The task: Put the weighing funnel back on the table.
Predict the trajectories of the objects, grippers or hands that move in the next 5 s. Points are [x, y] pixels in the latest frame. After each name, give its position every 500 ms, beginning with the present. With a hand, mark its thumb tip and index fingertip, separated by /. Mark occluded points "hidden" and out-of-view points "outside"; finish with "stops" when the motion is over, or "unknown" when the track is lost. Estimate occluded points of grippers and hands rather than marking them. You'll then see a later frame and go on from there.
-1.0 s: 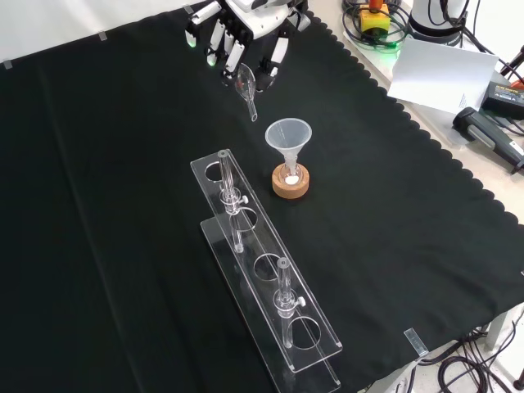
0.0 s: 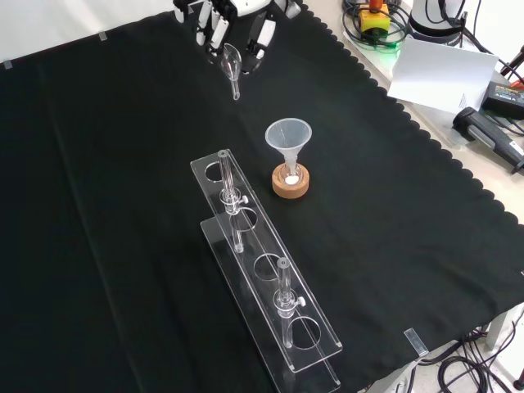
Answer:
clear glass weighing funnel: [232, 69] [212, 70] [195, 73] [190, 85] [185, 98] [181, 110] [182, 121] [179, 130] [178, 133] [177, 135] [177, 138]
five-fingered robot hand: [245, 70]/[213, 61] [226, 72]/[195, 61] [209, 77]/[180, 64] [204, 89]/[175, 77] [199, 102]/[171, 90] [195, 113]/[167, 103] [196, 124]/[168, 113] [194, 132]/[165, 123] [195, 136]/[156, 127] [197, 138]/[146, 131] [200, 141]/[135, 134]

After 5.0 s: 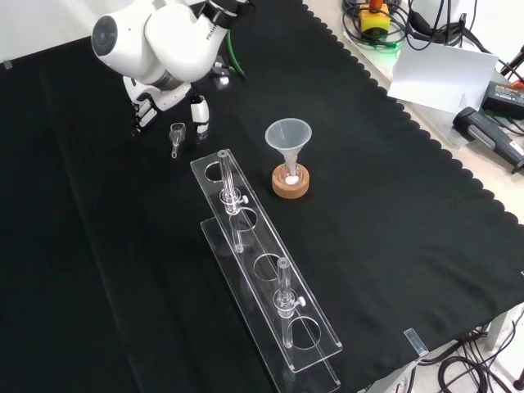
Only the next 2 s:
five-fingered robot hand: [200, 141]/[135, 134] [200, 112]/[132, 107] [201, 73]/[127, 65] [212, 45]/[133, 32] [222, 35]/[143, 20]

